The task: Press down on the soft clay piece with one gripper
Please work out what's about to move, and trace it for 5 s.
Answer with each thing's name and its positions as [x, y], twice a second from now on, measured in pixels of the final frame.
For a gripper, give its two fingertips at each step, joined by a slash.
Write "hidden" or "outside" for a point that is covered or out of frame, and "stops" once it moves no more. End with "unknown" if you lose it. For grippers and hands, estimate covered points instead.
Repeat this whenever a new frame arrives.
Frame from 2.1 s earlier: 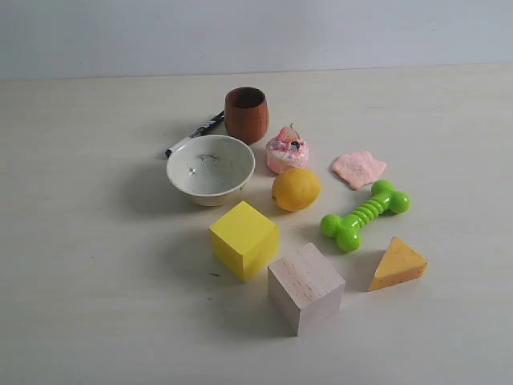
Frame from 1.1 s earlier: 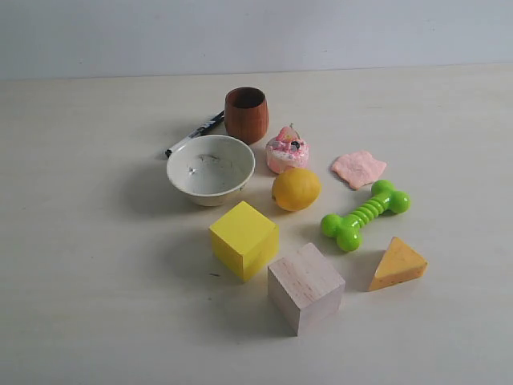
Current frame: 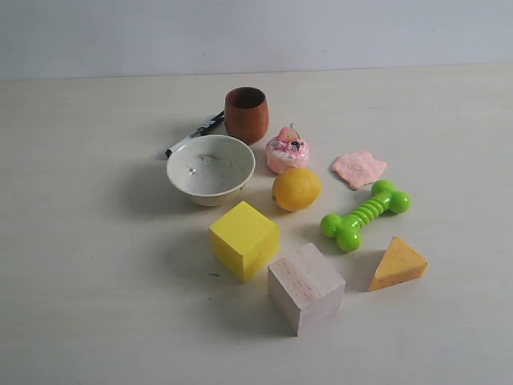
robot's right gripper: outside outside outside outside [381, 72]/[381, 72] [366, 134]/[366, 134] [361, 161]/[361, 161] [358, 157]/[359, 157] [357, 179]/[357, 179] stops

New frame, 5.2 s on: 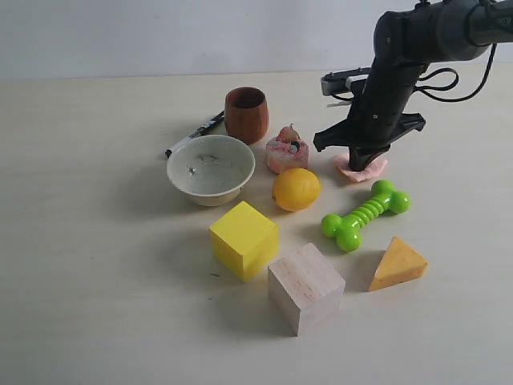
robot's right gripper: [354, 177]/[354, 177] [353, 171]/[353, 171] [350, 167]/[351, 167] [344, 174]/[355, 172] [344, 174]/[355, 172] [349, 164]/[349, 164] [346, 165]/[351, 164] [346, 164]/[349, 163] [348, 150]/[351, 150] [352, 136]/[356, 136] [387, 61]/[391, 61]

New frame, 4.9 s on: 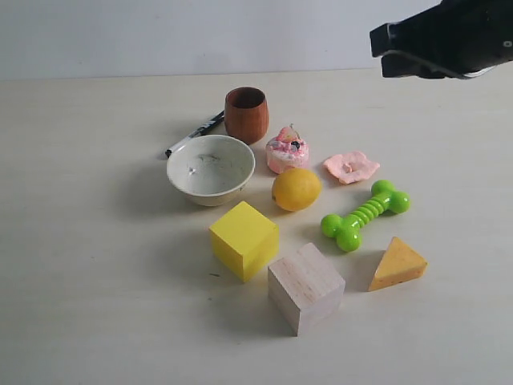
robot's right gripper: [382, 73]/[386, 73] [428, 42]/[433, 41] outside outside outside outside outside stops

